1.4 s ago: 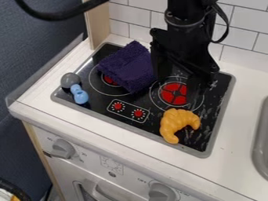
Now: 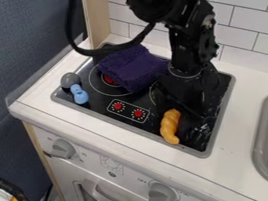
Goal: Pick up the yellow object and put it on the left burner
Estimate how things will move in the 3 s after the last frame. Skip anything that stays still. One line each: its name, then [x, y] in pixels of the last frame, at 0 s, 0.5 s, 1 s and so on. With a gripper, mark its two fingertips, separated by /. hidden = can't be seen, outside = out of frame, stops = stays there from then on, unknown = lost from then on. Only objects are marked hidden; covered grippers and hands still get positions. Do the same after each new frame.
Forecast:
yellow toy croissant: [178, 123] [183, 104] [180, 72] [156, 50] [135, 57] [133, 62] [131, 66]
black robot gripper: [160, 118]/[188, 132] [168, 99]/[190, 112] [164, 70]/[184, 81] [140, 51]/[159, 60] [121, 58]/[139, 67] [117, 62]/[140, 72] [115, 61]/[139, 71]

